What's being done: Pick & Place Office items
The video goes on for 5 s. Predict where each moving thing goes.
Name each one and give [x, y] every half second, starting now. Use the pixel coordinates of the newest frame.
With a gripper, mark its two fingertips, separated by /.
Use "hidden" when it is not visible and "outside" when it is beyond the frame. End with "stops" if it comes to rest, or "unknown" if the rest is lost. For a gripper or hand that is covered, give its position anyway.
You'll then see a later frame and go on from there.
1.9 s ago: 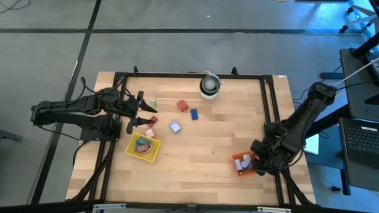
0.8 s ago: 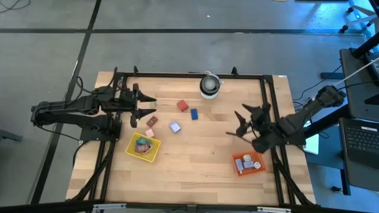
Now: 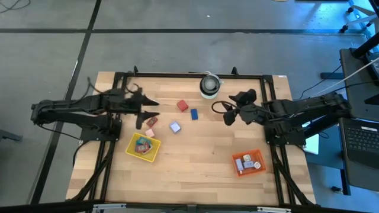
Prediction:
robot's left gripper: [159, 105]/[160, 113] [178, 110]/[177, 120] [188, 112]/[185, 120] [192, 110]/[187, 118] [195, 110]/[189, 116] [195, 110]/[189, 115] [197, 112]/[190, 117] [197, 113]/[190, 118] stops
robot's right gripper: [222, 103]/[229, 97] [221, 104]/[228, 98] [221, 109]/[227, 102] [222, 111]/[227, 104] [222, 112]/[228, 105] [222, 113]/[228, 106] [222, 113]/[227, 106] [222, 114]/[227, 107] [221, 116]/[226, 108] [221, 116]/[226, 108] [221, 119]/[226, 111]

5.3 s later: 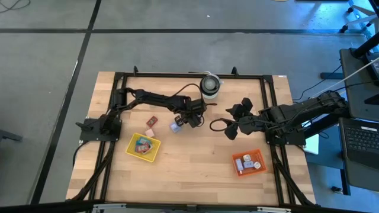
dark blue box: hidden hidden hidden hidden hidden [194, 109] [190, 107] [195, 108] [206, 108] [210, 107] [210, 107]
lavender box: [175, 127] [175, 127] [175, 127] [175, 127] [175, 127] [175, 127] [175, 127] [170, 130] [166, 131] stops
robot's left gripper: [198, 114]/[192, 119] [197, 116]/[191, 119] [197, 118]/[190, 122] [193, 119]/[189, 123] [194, 119]/[190, 123] [196, 110]/[193, 115] [195, 104]/[193, 110] [178, 106]/[177, 111] [171, 105]/[171, 108] [173, 100]/[173, 106] [171, 82]/[174, 91]
robot's right gripper: [221, 119]/[226, 111] [221, 119]/[226, 111] [221, 123]/[226, 114] [221, 123]/[225, 115] [220, 125]/[224, 116] [220, 123]/[224, 115] [222, 118]/[227, 109] [220, 119]/[224, 110] [218, 120]/[221, 110] [219, 113]/[223, 105] [219, 106]/[226, 99]

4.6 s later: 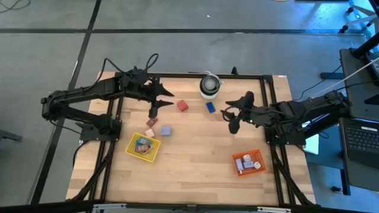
robot's left gripper: [174, 97]/[173, 104] [170, 80]/[173, 89] [149, 80]/[153, 87] [149, 88]/[152, 95] [150, 89]/[153, 97] [151, 91]/[154, 98] stops
robot's right gripper: [220, 111]/[225, 103] [218, 105]/[225, 99] [221, 101]/[228, 96] [214, 107]/[220, 102] [211, 109]/[218, 105] [208, 109]/[215, 105] [208, 109]/[216, 105] [208, 108]/[215, 105] [208, 110]/[215, 106] [206, 109]/[212, 106] [207, 110]/[211, 108]

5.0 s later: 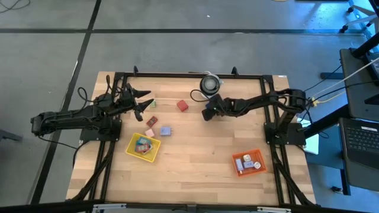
dark blue box: [210, 108] [208, 112] [202, 111] [196, 110] [190, 109] [184, 111] [182, 110] [181, 111] stops
robot's left gripper: [152, 92]/[154, 99] [152, 92]/[154, 99] [155, 98]/[155, 104] [163, 101]/[163, 105] [173, 108]/[173, 111] [174, 107]/[174, 110] [174, 107]/[174, 111] [178, 107]/[178, 111] [181, 111]/[181, 113] stops
robot's right gripper: [207, 110]/[211, 108] [206, 114]/[210, 111] [201, 115]/[204, 111] [195, 112]/[198, 106] [188, 112]/[190, 106] [183, 114]/[185, 107] [180, 114]/[182, 107] [178, 114]/[180, 107] [177, 115]/[179, 108] [177, 113]/[179, 107] [177, 114]/[180, 103]

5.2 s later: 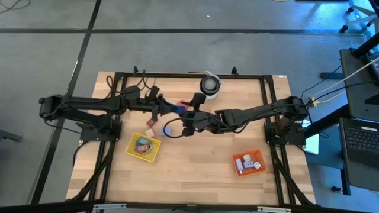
dark blue box: [176, 109] [155, 107] [140, 115] [144, 132] [144, 142] [149, 146] [150, 152] stops
robot's left gripper: [179, 108]/[178, 109] [152, 105]/[151, 107] [141, 114]/[141, 116] [145, 131]/[145, 133] [146, 142]/[145, 143] [149, 145]/[149, 148] [152, 138]/[151, 144] [159, 122]/[159, 131] [161, 123]/[161, 132] [163, 127]/[163, 135] [164, 127]/[164, 135]
robot's right gripper: [178, 112]/[181, 101] [190, 98]/[195, 87] [228, 87]/[233, 79] [235, 99]/[238, 92] [231, 103]/[234, 96] [229, 105]/[231, 98] [228, 106]/[231, 98] [228, 107]/[230, 99] [225, 109]/[228, 101] [222, 112]/[224, 103] [222, 112]/[224, 104]

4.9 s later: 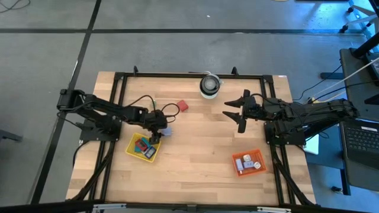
lavender box: [166, 131] [166, 131] [167, 133] [171, 134] [181, 132] [184, 130] [185, 128] [185, 129] [184, 131] stops
robot's left gripper: [164, 127]/[164, 135] [164, 128]/[163, 137] [166, 131]/[165, 138] [168, 134]/[166, 141] [184, 132]/[181, 138] [184, 127]/[180, 131] [184, 126]/[180, 130] [185, 128]/[180, 131] [184, 130]/[178, 133] stops
robot's right gripper: [222, 112]/[224, 104] [222, 112]/[224, 104] [222, 114]/[224, 106] [222, 115]/[223, 106] [210, 119]/[212, 109] [194, 126]/[197, 113] [192, 136]/[193, 122] [188, 134]/[189, 120] [184, 135]/[184, 124] [183, 137]/[183, 126] [183, 135]/[182, 129]

